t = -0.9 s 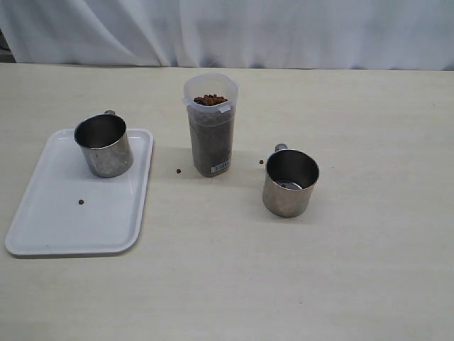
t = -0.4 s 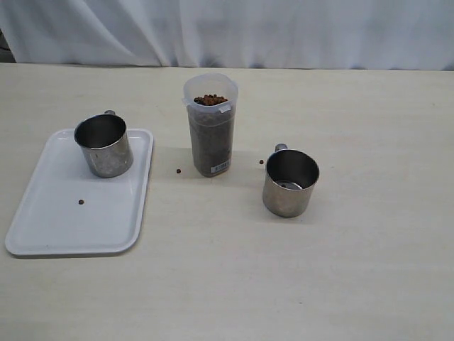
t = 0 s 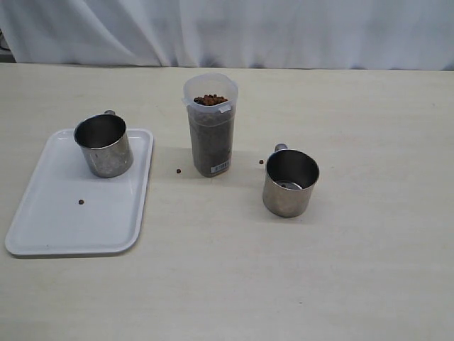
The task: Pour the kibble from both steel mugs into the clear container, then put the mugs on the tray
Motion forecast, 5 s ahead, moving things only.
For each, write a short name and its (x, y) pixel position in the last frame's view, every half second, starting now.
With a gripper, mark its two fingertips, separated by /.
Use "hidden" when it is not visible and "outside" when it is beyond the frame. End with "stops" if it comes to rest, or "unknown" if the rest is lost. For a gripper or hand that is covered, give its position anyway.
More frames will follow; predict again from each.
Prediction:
steel mug: (290, 183) (290, 183) (290, 183) (288, 184) (254, 190) (136, 169) (95, 177) (92, 200) stops
robot's right gripper: outside outside (289, 191)/(320, 164) (274, 192)/(300, 167) (248, 203)/(265, 170) (109, 187)/(130, 144) (77, 195)/(102, 163) (72, 209)/(98, 171) (101, 134)/(138, 105) (318, 218)/(321, 214) outside

